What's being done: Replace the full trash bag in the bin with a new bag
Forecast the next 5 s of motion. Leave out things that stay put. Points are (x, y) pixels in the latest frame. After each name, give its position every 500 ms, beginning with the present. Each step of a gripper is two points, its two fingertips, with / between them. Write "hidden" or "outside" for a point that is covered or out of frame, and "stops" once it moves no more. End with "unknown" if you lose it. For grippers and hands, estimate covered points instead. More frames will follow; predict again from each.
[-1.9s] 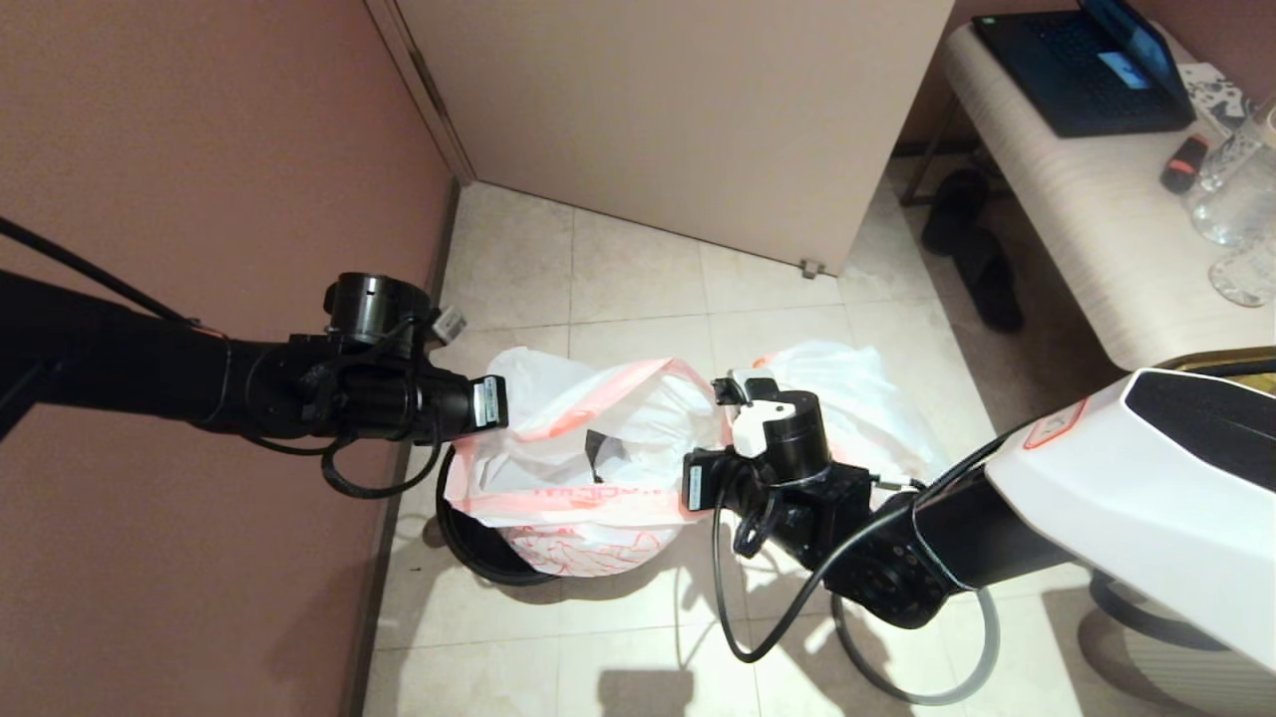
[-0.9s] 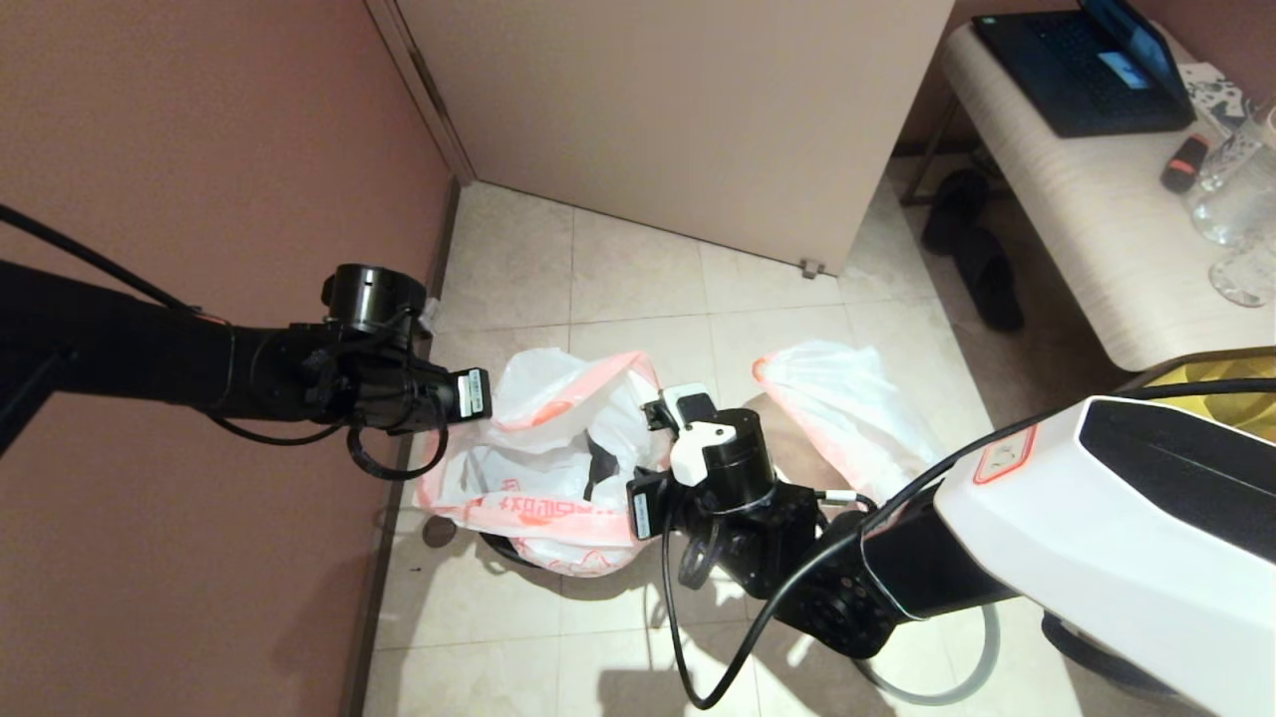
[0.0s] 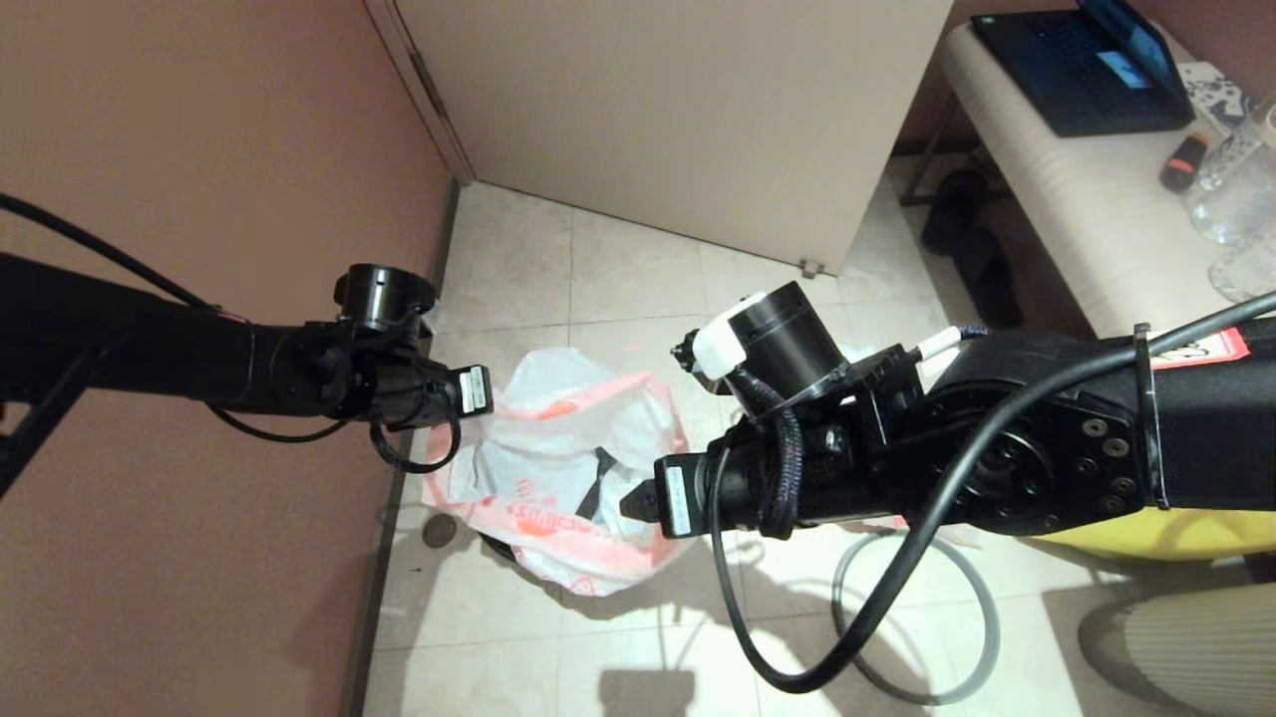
robot's left gripper: (473, 406)/(474, 406) (471, 401)/(473, 401) (474, 397)/(475, 397) (481, 391)/(482, 390) (472, 403)/(474, 403) (457, 394)/(458, 394) (445, 396)/(446, 395) (418, 414)/(420, 414) (402, 450)/(404, 450) (402, 502)/(404, 502) (399, 514)/(401, 514)
robot's right gripper: (617, 503)/(709, 491) (606, 475)/(686, 464) (653, 513)/(656, 512) (688, 525)/(690, 523) (664, 541)/(666, 540) (661, 540)/(690, 525) (665, 529)/(723, 503) (666, 487)/(699, 474) (718, 496)/(719, 495) (721, 516)/(723, 515) (706, 536)/(707, 535)

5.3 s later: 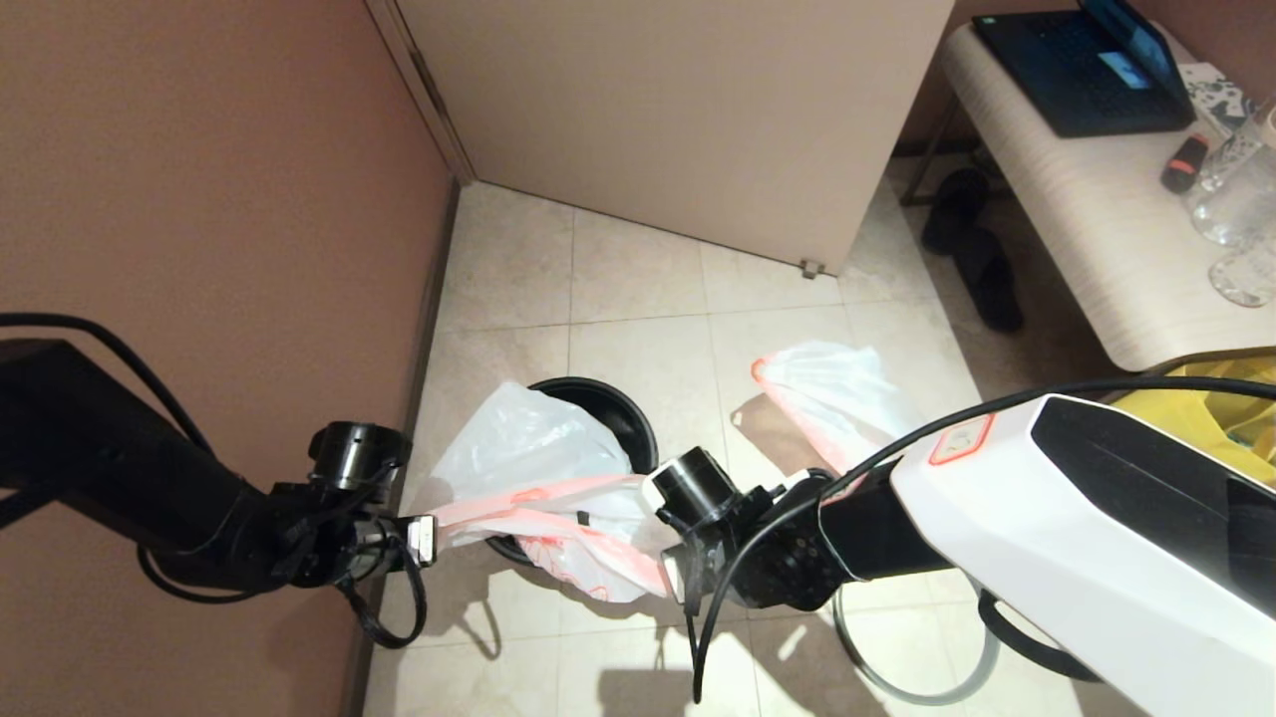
white plastic bag with pink rim: (556, 490) (561, 473) (566, 456) (575, 460) (580, 461) (584, 459) (582, 467) (600, 494) (611, 496) (619, 492) (615, 486)
black round trash bin: (560, 470) (560, 470) (560, 470) (560, 470) (560, 470) (560, 470) (564, 479) (584, 508) (589, 521) (590, 529) (590, 532)
robot's left gripper: (395, 549)/(397, 549) (390, 596)/(392, 596) (429, 506)/(431, 506) (451, 440)/(453, 440) (446, 402)/(448, 401) (444, 391)/(445, 390) (447, 411)/(448, 410) (470, 443)/(471, 443) (512, 486)/(513, 485) (522, 445)/(523, 444) (500, 432)/(501, 432)
robot's right gripper: (703, 550)/(705, 550) (711, 562)/(712, 561) (694, 478)/(696, 477) (702, 474)/(704, 474) (689, 458)/(691, 457) (703, 456)/(704, 455) (698, 479)/(700, 478) (719, 491)/(720, 490) (769, 512)/(770, 511) (749, 454)/(750, 453) (739, 452)/(740, 451)

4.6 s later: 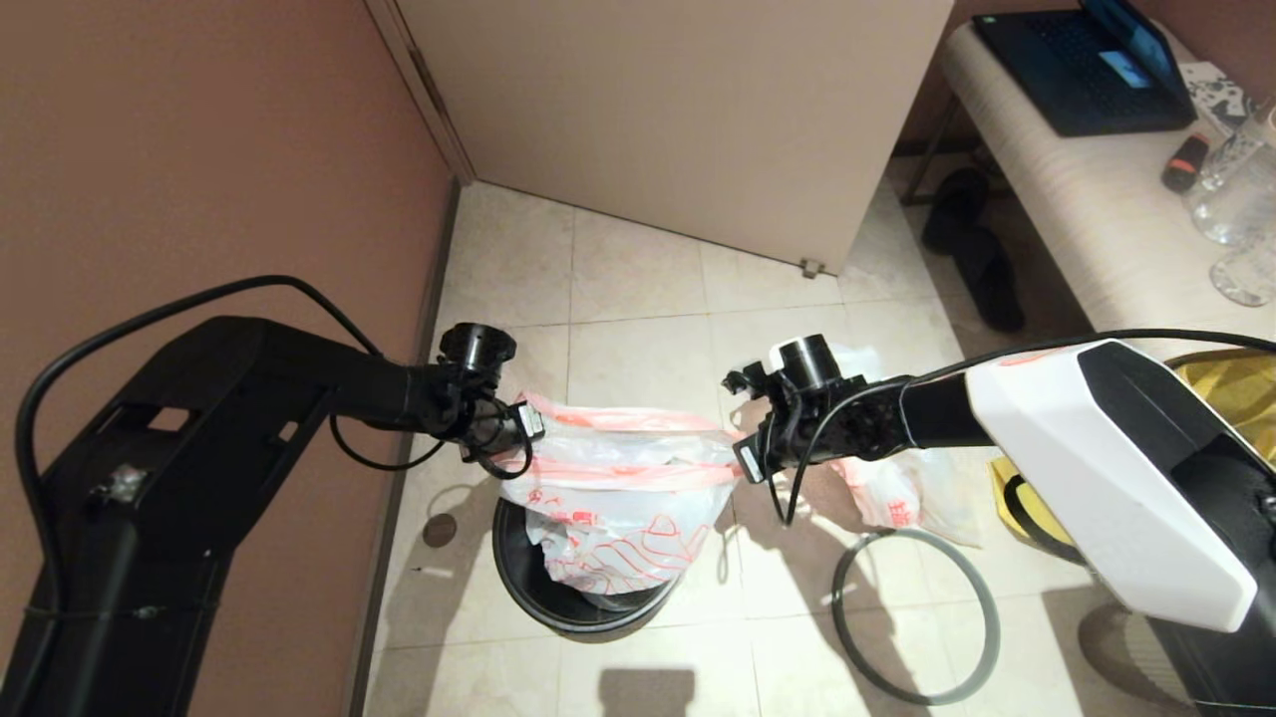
white plastic bag with pink rim: (618, 488) (615, 488) (624, 512) (614, 535) (620, 552) (623, 559) (627, 567) (630, 574) stops
black round trash bin: (590, 530) (591, 533) (598, 550) (600, 562) (598, 574) (602, 584) (605, 594) stops
robot's left gripper: (521, 440)/(523, 440) (499, 435)/(500, 434) (495, 472)/(496, 472) (472, 523)/(473, 523) (477, 549)/(478, 549) (470, 580)/(472, 581) (469, 580)/(498, 581) (458, 545)/(512, 542) (442, 508)/(510, 500) (466, 498)/(507, 494) (540, 458)/(541, 458)
robot's right gripper: (746, 450)/(747, 449) (742, 458)/(743, 457) (758, 491)/(759, 491) (752, 526)/(753, 525) (751, 536)/(752, 535) (766, 547)/(767, 546) (745, 553)/(763, 542) (714, 540)/(762, 514) (697, 542)/(763, 511) (745, 524)/(788, 513) (916, 592)/(918, 592)

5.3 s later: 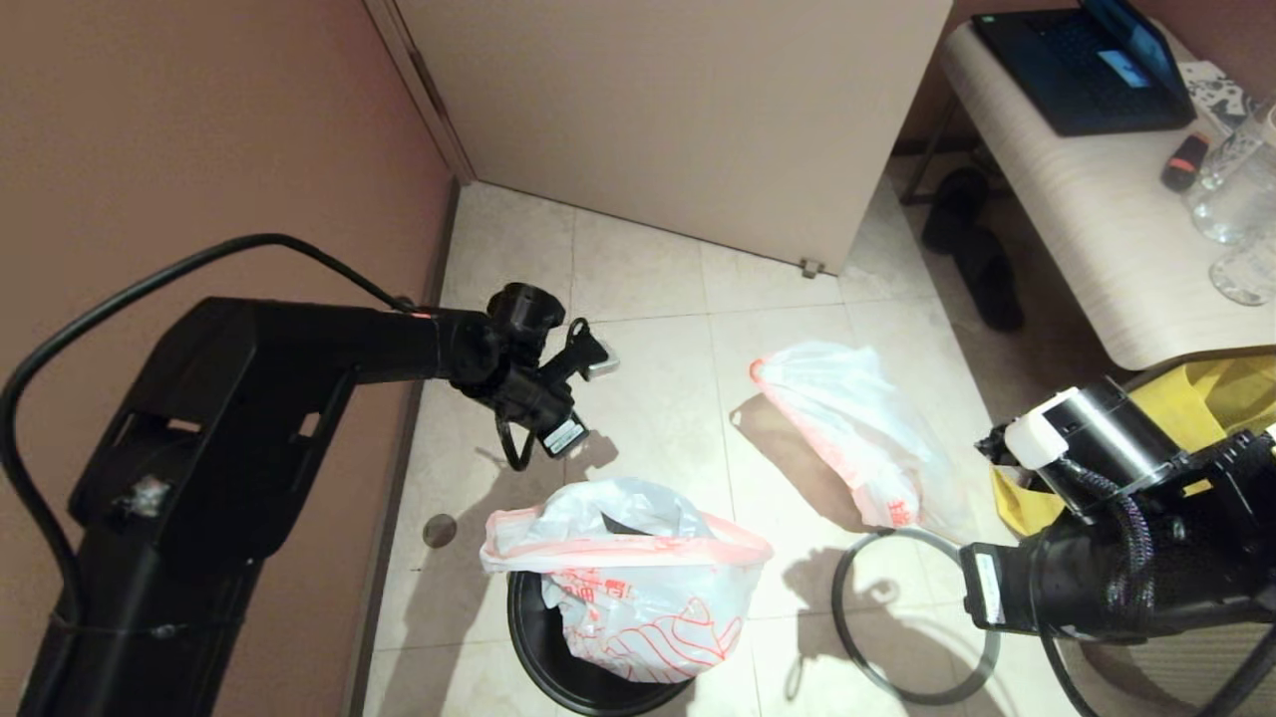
white plastic bag with pink rim: (634, 576) (634, 576) (634, 576) (636, 567) (643, 541) (653, 517) (662, 494) (640, 516) stops
black round trash bin: (608, 603) (608, 603) (608, 603) (617, 598) (644, 579) (671, 541) (698, 504) (664, 524) stops
robot's left gripper: (574, 429)/(577, 432) (591, 433)/(611, 472) (588, 451)/(613, 502) (594, 478)/(611, 512) (591, 497)/(596, 502) (580, 493)/(588, 495) (591, 486)/(600, 486) (578, 513)/(586, 514) stops
robot's right gripper: (967, 601)/(969, 601) (971, 601)/(974, 601) (965, 599)/(967, 600) (958, 599)/(961, 600) (957, 595)/(960, 595) (887, 500)/(889, 500) (758, 422)/(760, 421) (681, 420)/(683, 420) (655, 465)/(657, 464) (655, 472)/(657, 472) (649, 462)/(670, 457)

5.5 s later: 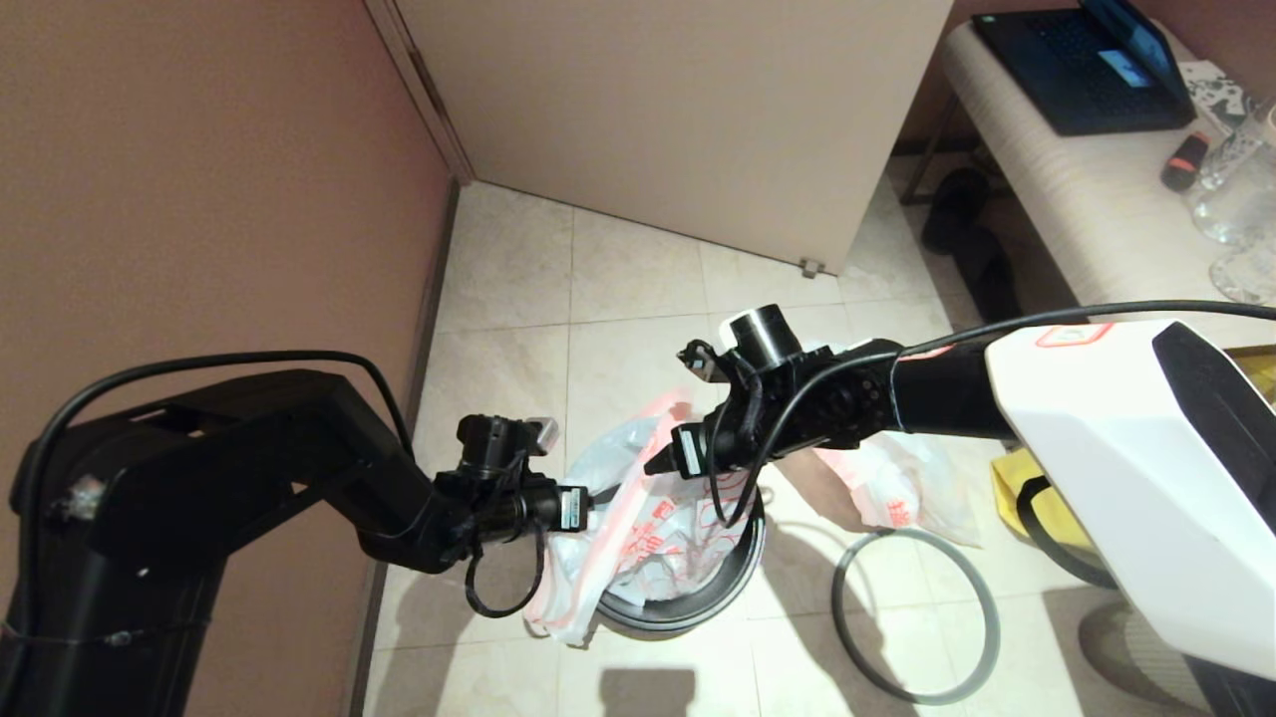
black round trash bin: (660, 526) (663, 534) (666, 542) (661, 543) (658, 537) (648, 514) (640, 500) (639, 499) (638, 498) (634, 477) (643, 476)
robot's left gripper: (579, 500)/(586, 501) (577, 501)/(584, 502) (582, 509)/(589, 510) (581, 507)/(588, 508) (577, 500)/(584, 501) (572, 488)/(580, 488) stops
robot's right gripper: (643, 468)/(696, 460) (624, 467)/(684, 453) (616, 468)/(678, 453) (639, 465)/(669, 458) (660, 469)/(661, 469) (685, 476)/(686, 476) (734, 550)/(736, 550) (760, 563)/(762, 562) (743, 560)/(745, 560) (732, 487)/(733, 487) (758, 487)/(759, 486)

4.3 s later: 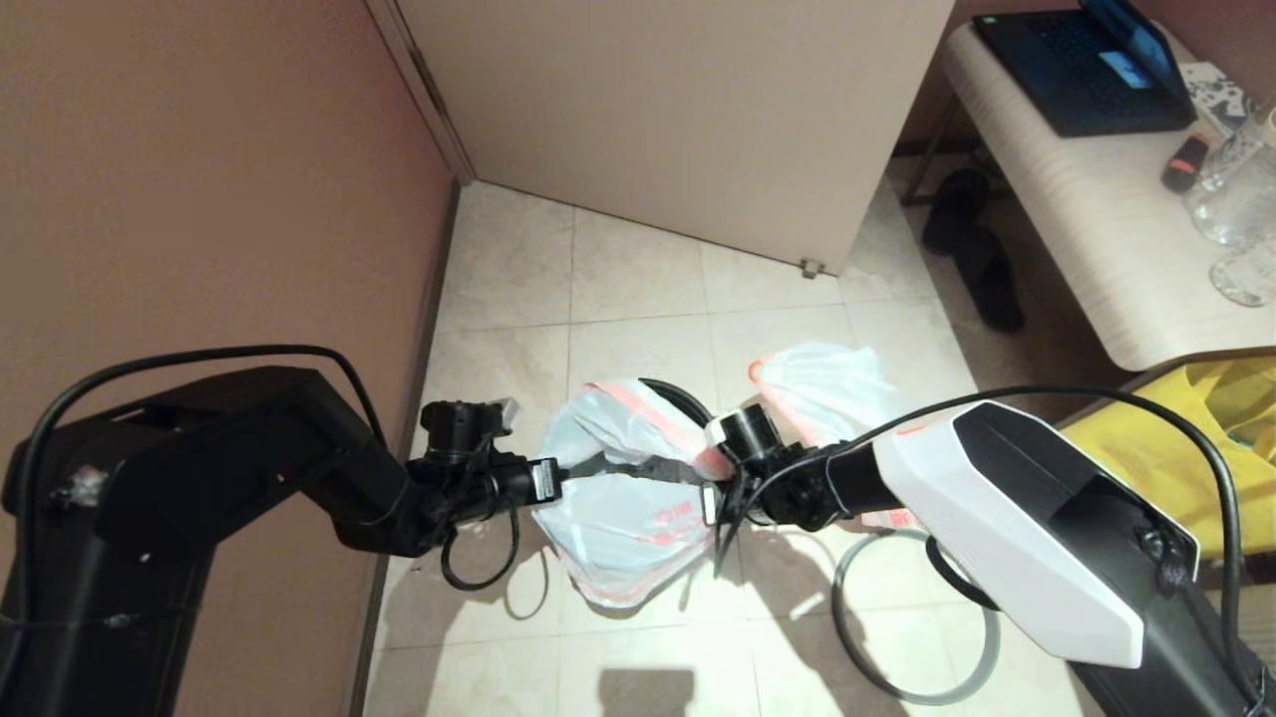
white plastic bag with pink rim: (626, 492) (642, 486) (646, 490) (648, 496) (653, 499) (656, 506) (654, 510) (648, 508) (653, 518) (658, 528) (662, 536)
black round trash bin: (630, 478) (642, 474) (646, 480) (650, 484) (652, 489) (654, 496) (650, 500) (646, 500) (651, 510) (656, 520) (660, 528)
robot's left gripper: (564, 478)/(572, 477) (568, 481)/(576, 480) (568, 481)/(576, 481) (568, 480)/(576, 479) (574, 472)/(582, 472) (580, 478)/(588, 478) (577, 480)/(585, 480) (572, 481)/(580, 481) (574, 487)/(582, 487) (578, 494)/(586, 495) (582, 505)/(590, 506)
robot's right gripper: (722, 498)/(723, 498) (748, 484)/(750, 484) (752, 492)/(768, 489) (751, 549)/(809, 535) (742, 544)/(817, 529) (741, 562)/(744, 561) (754, 587)/(756, 587) (739, 560)/(740, 560) (743, 515)/(744, 515) (749, 482)/(750, 482) (756, 454)/(757, 454)

